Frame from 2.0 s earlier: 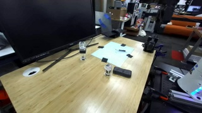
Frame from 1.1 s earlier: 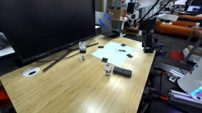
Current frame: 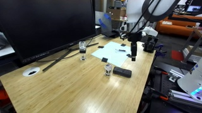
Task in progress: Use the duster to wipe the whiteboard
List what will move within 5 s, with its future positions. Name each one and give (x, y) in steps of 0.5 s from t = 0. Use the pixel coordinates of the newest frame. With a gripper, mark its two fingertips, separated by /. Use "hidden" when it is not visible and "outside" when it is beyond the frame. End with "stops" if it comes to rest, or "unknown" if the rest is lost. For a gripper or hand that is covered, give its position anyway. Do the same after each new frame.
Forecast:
black whiteboard duster: (122, 72) (122, 72) (122, 72) (122, 72) (122, 72) (122, 72) (122, 72) (122, 69) (121, 64) (119, 60) (116, 57)
gripper: (133, 54)/(133, 60) (125, 61)/(125, 67) (124, 66)/(123, 71) (124, 68)/(124, 74) (124, 67)/(124, 74) (121, 68)/(120, 75) (119, 70)/(118, 74) (119, 68)/(118, 72) (119, 61)/(117, 64) (117, 55)/(115, 58) (115, 56)/(112, 58)

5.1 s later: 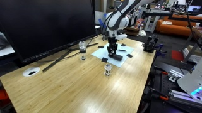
black whiteboard duster: (116, 57) (115, 55) (116, 54) (119, 53) (120, 52) (121, 53) (122, 53) (124, 54) (125, 55) (125, 58) (125, 61)
gripper: (114, 55)/(112, 57) (115, 53)/(112, 55) (115, 53)/(112, 54) (119, 51)/(116, 53) (120, 51)/(117, 52) (121, 51)/(117, 52) (123, 52)/(119, 52) (125, 53)/(121, 53) (126, 54)/(122, 54) (125, 57)/(121, 57) (125, 59)/(121, 60)

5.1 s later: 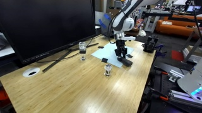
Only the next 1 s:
black whiteboard duster: (125, 62) (126, 67) (127, 69)
gripper: (124, 59)/(121, 60) (124, 64)/(122, 66) (125, 66)/(124, 69)

